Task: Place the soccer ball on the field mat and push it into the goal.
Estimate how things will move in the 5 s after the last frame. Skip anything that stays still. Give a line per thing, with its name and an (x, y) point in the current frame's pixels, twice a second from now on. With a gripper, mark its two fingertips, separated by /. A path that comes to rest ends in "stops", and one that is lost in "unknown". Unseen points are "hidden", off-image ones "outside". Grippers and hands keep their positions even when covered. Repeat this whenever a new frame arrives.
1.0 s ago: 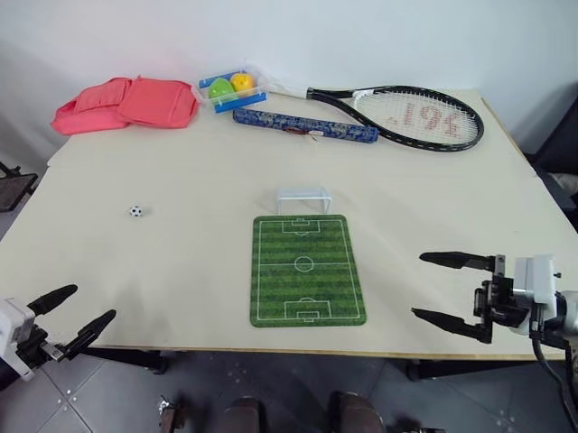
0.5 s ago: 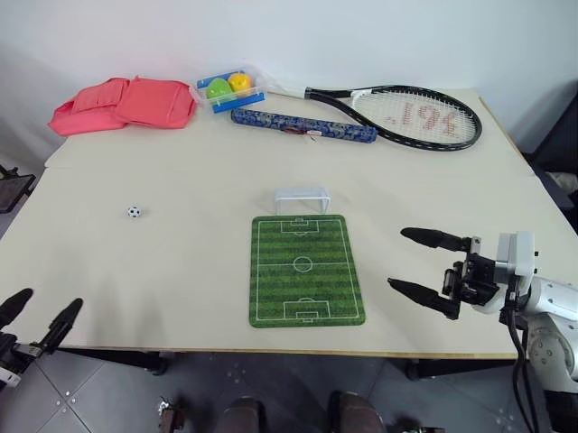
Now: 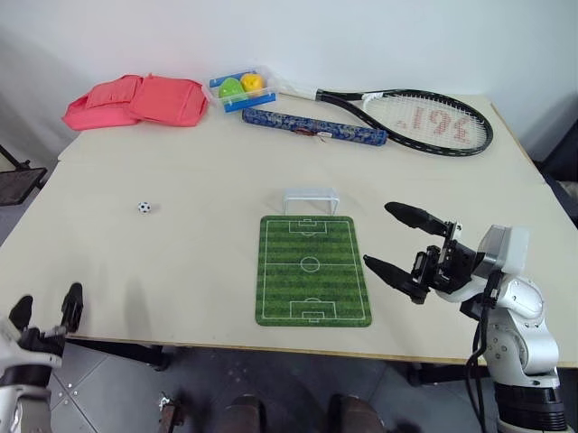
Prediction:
small soccer ball: (144, 207) (134, 212) (131, 213) (136, 209) (179, 213) (294, 279) (316, 300) stops
left gripper: (29, 296)/(78, 283) (96, 198)/(136, 197) (119, 206)/(152, 206) (133, 206)/(148, 207) (180, 208)/(192, 215) (300, 271)/(303, 288) (320, 293)/(324, 309) (321, 295)/(325, 313) (320, 284)/(323, 314) (308, 289)/(311, 322) (333, 316)/(335, 327)
right gripper: (385, 206)/(363, 256) (393, 237)/(375, 284) (397, 249)/(378, 296) (404, 246)/(382, 291) (408, 252)/(389, 301) (428, 284)/(421, 342) (452, 289)/(441, 343) (450, 289)/(438, 342) (440, 288)/(430, 341) stops

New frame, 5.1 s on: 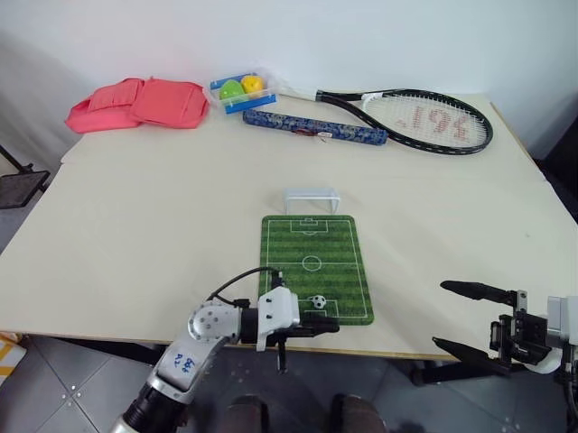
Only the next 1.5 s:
small soccer ball: (319, 301) (320, 300) (310, 249) (297, 200)
left gripper: (338, 321)/(340, 327) (337, 307)/(339, 313) (282, 275)/(285, 281) (210, 252)/(214, 258)
right gripper: (440, 284)/(432, 338) (449, 298)/(438, 351) (458, 270)/(435, 312) (469, 238)/(433, 270)

